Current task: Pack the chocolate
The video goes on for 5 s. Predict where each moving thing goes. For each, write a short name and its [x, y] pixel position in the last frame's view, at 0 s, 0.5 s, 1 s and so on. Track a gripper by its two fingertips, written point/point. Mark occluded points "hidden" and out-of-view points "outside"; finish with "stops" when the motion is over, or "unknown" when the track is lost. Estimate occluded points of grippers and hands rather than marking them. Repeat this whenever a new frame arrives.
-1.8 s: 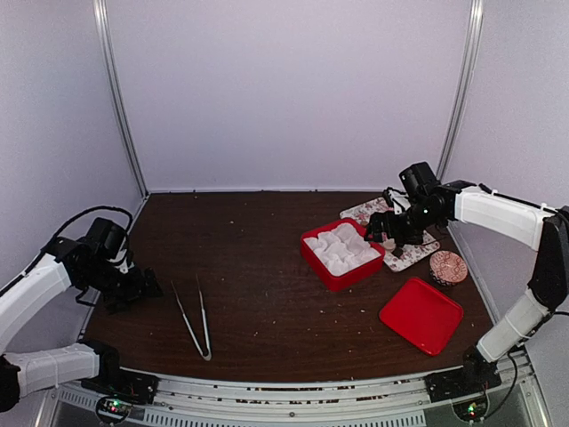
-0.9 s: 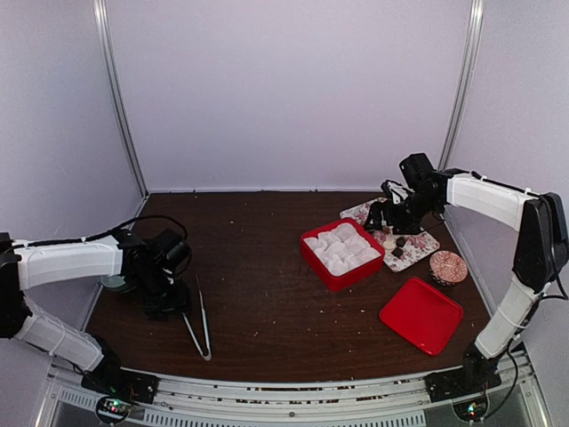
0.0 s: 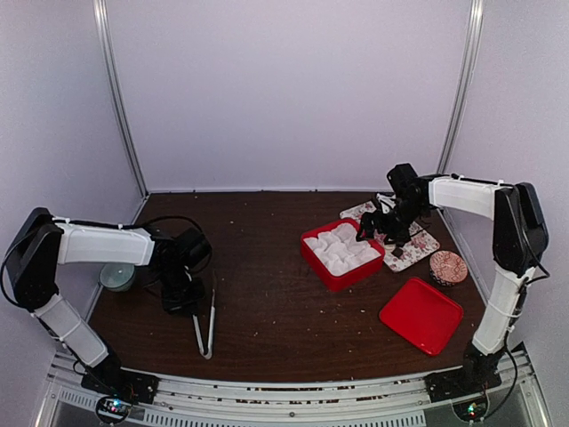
white tongs with black slotted tips: [204, 318] [212, 290] [231, 241] [263, 156] [275, 148] [282, 150] [282, 158] [280, 163] [278, 164] [278, 170] [298, 172]
red box with white paper cups: [342, 254] [339, 254] [318, 257] stops
robot's left gripper: [194, 314]/[195, 313] [205, 286]/[206, 286] [225, 242]/[226, 241] [262, 160]/[263, 159] [286, 149]/[287, 148] [286, 155]/[286, 154] [284, 161]/[285, 161] [282, 165]/[282, 164] [280, 167]/[280, 166] [278, 167]/[278, 166] [258, 180]/[260, 158]
robot's right gripper: [358, 239]/[385, 243] [346, 242]/[373, 245] [325, 228]/[351, 234] [306, 179]/[315, 199] [285, 169]/[283, 190] [286, 160]/[283, 178] [283, 165]/[282, 178] [281, 169]/[280, 183] [279, 172]/[278, 187] [278, 175]/[277, 188] [289, 177]/[289, 185]

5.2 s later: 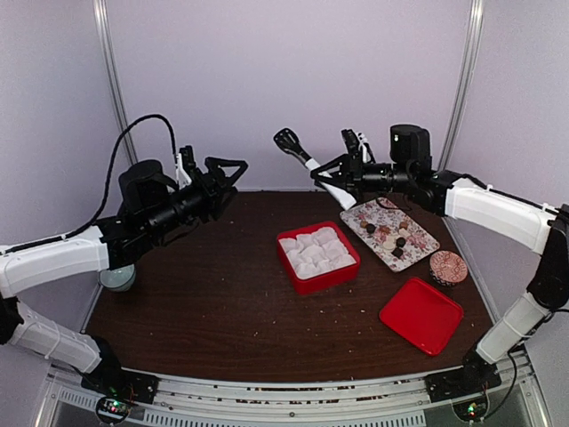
white tongs with black slotted tips: [316, 169] [395, 208] [407, 224] [392, 222] [387, 227] [386, 231] [389, 230] [394, 204] [355, 228] [327, 243] [317, 244]
round dark chocolate: [371, 228] [371, 228] [371, 228] [371, 228] [371, 228] [371, 228] [372, 225] [371, 193] [323, 219] [298, 240] [290, 241]
robot's left gripper: [234, 188]/[244, 164] [203, 211]/[229, 194] [196, 227]/[223, 217] [195, 231]/[221, 220] [201, 232]/[227, 221] [201, 229]/[227, 218] [196, 229]/[222, 218] [196, 228]/[222, 218] [196, 237]/[221, 228] stops
robot's right gripper: [312, 175]/[315, 182] [392, 216]/[401, 215] [405, 233]/[416, 230] [392, 229]/[403, 227] [388, 234]/[400, 232] [387, 239]/[398, 236] [390, 235]/[399, 233] [392, 211]/[401, 211] [357, 237]/[365, 234] [327, 253]/[335, 251] [319, 253]/[328, 252]

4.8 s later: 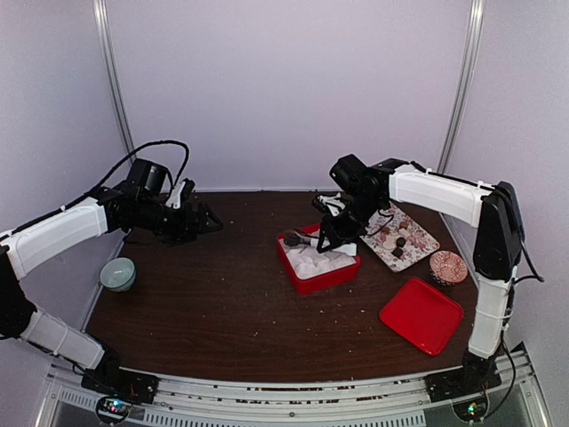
white tongs with black slotted tips: [318, 244] [316, 244] [314, 244] [338, 223] [395, 230] [422, 253] [420, 257] [418, 255] [421, 249] [402, 231] [353, 241]
square dark chocolate: [397, 253] [397, 253] [397, 253] [397, 253] [397, 253] [397, 253] [397, 253] [397, 252] [399, 244] [374, 223] [323, 235]
robot's right gripper: [320, 251]/[328, 250] [316, 253]/[325, 251] [313, 252]/[325, 251] [329, 228]/[341, 228] [396, 237]/[409, 239] [424, 265]/[437, 266] [418, 266]/[431, 265] [416, 262]/[427, 261] [420, 257]/[429, 256] [401, 238]/[409, 239] [351, 250]/[359, 250]

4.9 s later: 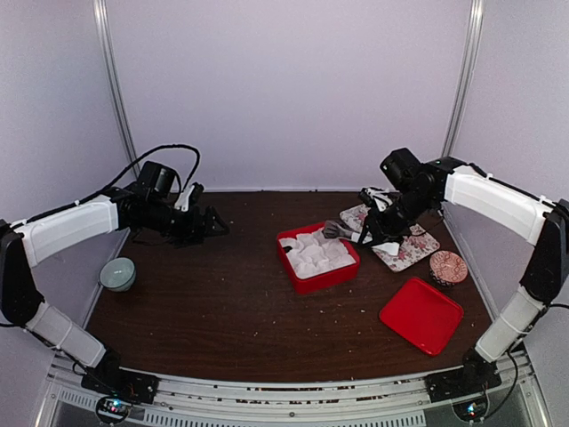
white tongs with black slotted tips: [360, 238] [334, 249] [325, 253] [332, 240] [365, 223] [403, 241] [422, 250] [417, 247] [416, 244] [415, 237] [405, 233]
square dark chocolate: [329, 232] [304, 245] [296, 257] stops
round dark chocolate: [398, 241] [398, 241] [398, 241] [398, 241] [398, 241] [398, 241] [398, 241] [398, 240] [399, 238] [395, 230] [379, 225]
robot's right gripper: [360, 246]/[368, 246] [332, 258]/[341, 258] [324, 260]/[334, 259] [325, 257]/[335, 256] [387, 223]/[399, 224] [427, 252]/[439, 254] [420, 260]/[432, 261] [416, 253]/[428, 254] [415, 250]/[425, 251] [419, 244]/[429, 245] [403, 240]/[413, 239]

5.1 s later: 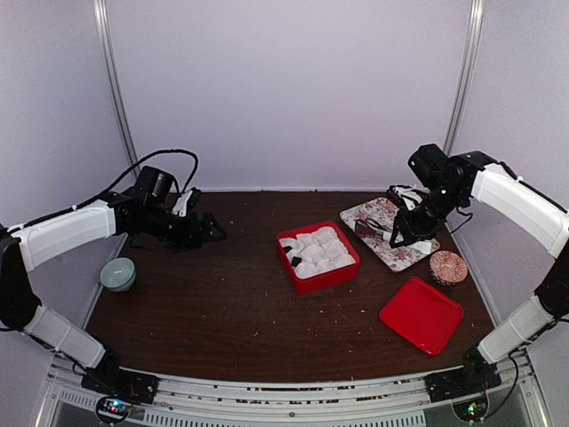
white tongs with black slotted tips: [392, 238] [359, 255] [339, 265] [349, 254] [369, 231] [400, 237] [413, 244] [411, 246] [408, 251] [406, 255] [405, 257]
round dark chocolate: [362, 229] [326, 251] [305, 264] [304, 268] stops
robot's left gripper: [202, 245]/[226, 236] [201, 245]/[225, 236] [201, 247]/[225, 238] [201, 247]/[225, 239] [199, 244]/[224, 238] [174, 222]/[205, 219] [172, 213]/[203, 212] [176, 216]/[206, 214] stops
robot's right gripper: [392, 245]/[402, 243] [358, 271]/[367, 268] [340, 273]/[350, 270] [338, 274]/[349, 270] [362, 240]/[375, 239] [414, 242]/[428, 243] [411, 250]/[425, 251] [404, 255]/[416, 255] [401, 257]/[409, 258] [402, 262]/[413, 263] [403, 264]/[413, 264]

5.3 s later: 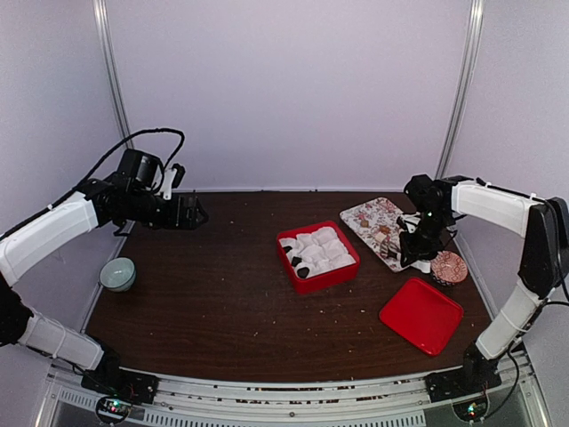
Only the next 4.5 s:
white tongs with black slotted tips: [405, 258] [403, 247] [384, 230] [351, 229] [336, 237] [334, 235] [346, 227] [393, 231] [405, 241] [401, 240]
white chocolate: [386, 247] [384, 238] [361, 221] [325, 222] [312, 232] [306, 239] stops
robot's right gripper: [403, 265]/[413, 264] [404, 256]/[414, 254] [384, 225]/[393, 224] [345, 241]/[354, 240] [335, 245]/[344, 244] [329, 243]/[341, 242] [343, 235]/[355, 234] [403, 240]/[415, 240] [405, 252]/[417, 250] [400, 245]/[412, 243]

